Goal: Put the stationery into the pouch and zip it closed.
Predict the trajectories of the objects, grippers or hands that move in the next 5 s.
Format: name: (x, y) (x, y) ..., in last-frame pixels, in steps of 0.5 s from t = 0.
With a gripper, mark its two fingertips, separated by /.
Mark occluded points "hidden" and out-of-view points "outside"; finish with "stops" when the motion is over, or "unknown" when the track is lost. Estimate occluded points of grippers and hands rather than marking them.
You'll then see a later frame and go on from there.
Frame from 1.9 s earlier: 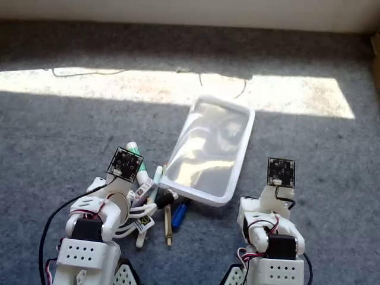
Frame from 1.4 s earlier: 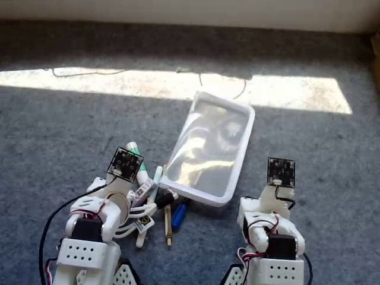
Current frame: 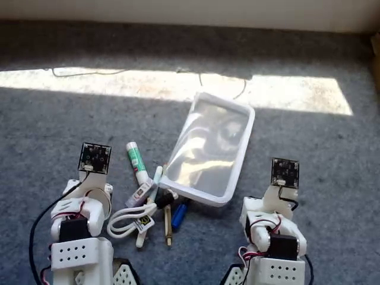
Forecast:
translucent white zipper pouch: (208, 151) (208, 151) (208, 151) (208, 151) (208, 151) (208, 151) (208, 151) (208, 151) (208, 150) (210, 148) (215, 143)
left gripper: (89, 189)/(95, 189) (89, 189)/(95, 189) (89, 189)/(95, 189) (89, 189)/(95, 189) (89, 189)/(95, 189) (89, 189)/(95, 189) (89, 189)/(95, 189) (89, 189)/(95, 189) (89, 189)/(95, 189) (89, 189)/(95, 189) (86, 184)/(112, 181)
right gripper: (252, 198)/(258, 198) (249, 182)/(254, 182) (239, 176)/(243, 175) (207, 183)/(214, 182) (182, 194)/(194, 192) (169, 201)/(187, 198) (162, 201)/(180, 198) (160, 200)/(174, 197) (162, 198)/(171, 196) (170, 195)/(178, 192) (184, 187)/(191, 184)

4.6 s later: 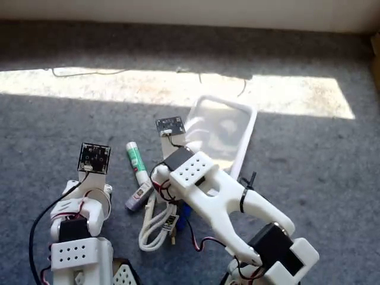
translucent white zipper pouch: (211, 148) (216, 142) (219, 140) (222, 139) (223, 139) (223, 139) (223, 138) (220, 137) (216, 136) (212, 135) (208, 135)
left gripper: (89, 189)/(95, 189) (86, 182)/(117, 179) (98, 171)/(140, 170) (115, 159)/(164, 162) (138, 158)/(185, 169) (147, 159)/(188, 169) (158, 153)/(185, 166) (160, 154)/(181, 164) (165, 156)/(173, 160) (166, 157)/(171, 160) (165, 157)/(170, 160)
right gripper: (173, 194)/(180, 191) (187, 186)/(194, 182) (194, 183)/(201, 179) (200, 182)/(207, 178) (202, 181)/(209, 177) (202, 181)/(209, 177) (202, 182)/(209, 178) (202, 186)/(210, 181) (202, 185)/(210, 181) (214, 182)/(221, 178) (228, 179)/(236, 175)

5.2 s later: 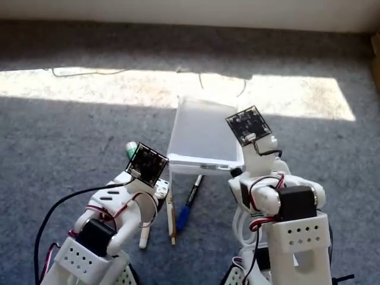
translucent white zipper pouch: (207, 135) (205, 135) (208, 136) (206, 135) (203, 135) (194, 137) (184, 143) (155, 129) (131, 115) (128, 116) (130, 117)
left gripper: (164, 157)/(169, 160) (164, 157)/(168, 160) (165, 157)/(173, 163) (157, 152)/(172, 160) (148, 148)/(172, 157) (145, 148)/(156, 155) (138, 148)/(144, 151) (112, 125)/(118, 127) (91, 112)/(97, 113) (87, 113)/(93, 115) (88, 117)/(94, 118)
right gripper: (234, 178)/(242, 174) (252, 174)/(260, 171) (258, 170)/(266, 167) (248, 172)/(256, 169) (237, 174)/(245, 171) (236, 175)/(249, 170) (235, 178)/(258, 167) (235, 170)/(257, 163) (231, 163)/(255, 159) (208, 167)/(231, 168) (200, 168)/(223, 170)

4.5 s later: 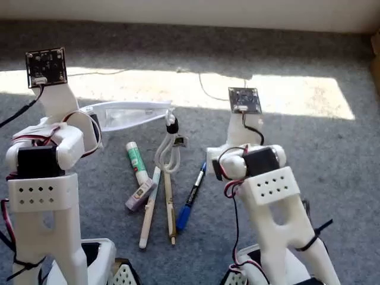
translucent white zipper pouch: (128, 116) (130, 117) (132, 119) (132, 119) (133, 119) (137, 118) stops
blue and black marker: (193, 195) (193, 195) (193, 195) (195, 195) (199, 192) (206, 186) (213, 171) (194, 147) (162, 120) (146, 105) (142, 113)
left gripper: (87, 113)/(93, 115) (88, 117)/(94, 118) (88, 119)/(94, 121) (89, 120)/(95, 121) (90, 121)/(96, 122) (98, 119)/(104, 121) (102, 119)/(108, 120) (101, 117)/(107, 118) stops
right gripper: (208, 167)/(231, 168) (200, 168)/(223, 170) (192, 168)/(215, 172) (195, 169)/(210, 172) (202, 167)/(209, 169) (210, 159)/(217, 160) (215, 141)/(225, 142) (192, 118)/(204, 117) (158, 96)/(174, 92) (142, 86)/(159, 81) (136, 98)/(150, 92)

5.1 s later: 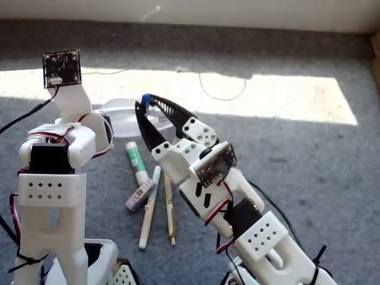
translucent white zipper pouch: (139, 118) (139, 118) (122, 114) (106, 112) (97, 112) (97, 112) (96, 111) (97, 111) (97, 111) (103, 112) (108, 113)
blue and black marker: (142, 116) (130, 120) (108, 117) (90, 116) (81, 118) (81, 118) (78, 118) (78, 118) (78, 118) (84, 119) (89, 118)
beige and brown pen: (170, 204) (170, 204) (170, 204) (170, 204) (170, 204) (170, 204) (175, 202) (179, 206) (188, 209) (203, 210) (208, 212)
left gripper: (100, 115)/(106, 116) (100, 115)/(106, 116) (83, 113)/(89, 113) (68, 113)/(74, 112) (59, 114)/(65, 113) (59, 114)/(65, 113) (59, 114)/(65, 113) (59, 114)/(65, 113) (59, 114)/(65, 113) (65, 114)/(71, 113) (71, 114)/(77, 113)
right gripper: (137, 102)/(150, 95) (135, 119)/(151, 105) (151, 143)/(167, 131) (160, 163)/(177, 153) (159, 178)/(177, 169) (159, 181)/(176, 174) (164, 181)/(173, 178) (168, 184)/(176, 180) (175, 187)/(183, 183) (191, 187)/(199, 184) (196, 188)/(204, 185)

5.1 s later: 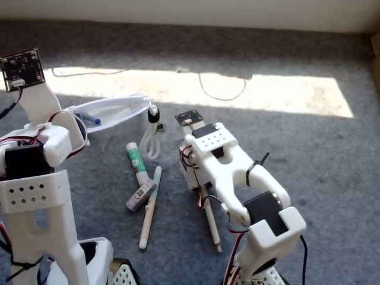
translucent white zipper pouch: (109, 113) (127, 115) (138, 117) (138, 117) (138, 117) (138, 117) (138, 118) (126, 117) (112, 116) (97, 115) (90, 115)
blue and black marker: (90, 118) (108, 118) (120, 119) (121, 119) (121, 119) (121, 119) (121, 119) (110, 119) (96, 120) (82, 121) (75, 121)
beige and brown pen: (209, 213) (214, 206) (214, 179) (193, 145) (154, 101) (146, 104) (145, 115) (133, 118) (116, 117) (99, 116) (91, 116)
left gripper: (72, 113)/(78, 113) (90, 114)/(96, 114) (100, 115)/(106, 116) (100, 115)/(106, 116) (100, 115)/(106, 116) (100, 115)/(106, 116) (100, 115)/(106, 116) (88, 115)/(94, 115) (73, 115)/(79, 115) (58, 116)/(64, 115) (51, 117)/(57, 115)
right gripper: (197, 188)/(205, 185) (203, 180)/(212, 177) (206, 154)/(215, 151) (185, 124)/(197, 120) (150, 84)/(166, 80) (143, 91)/(157, 86) (140, 109)/(152, 101) (145, 129)/(160, 119) (152, 147)/(168, 139) (158, 166)/(177, 159) (152, 174)/(171, 169)

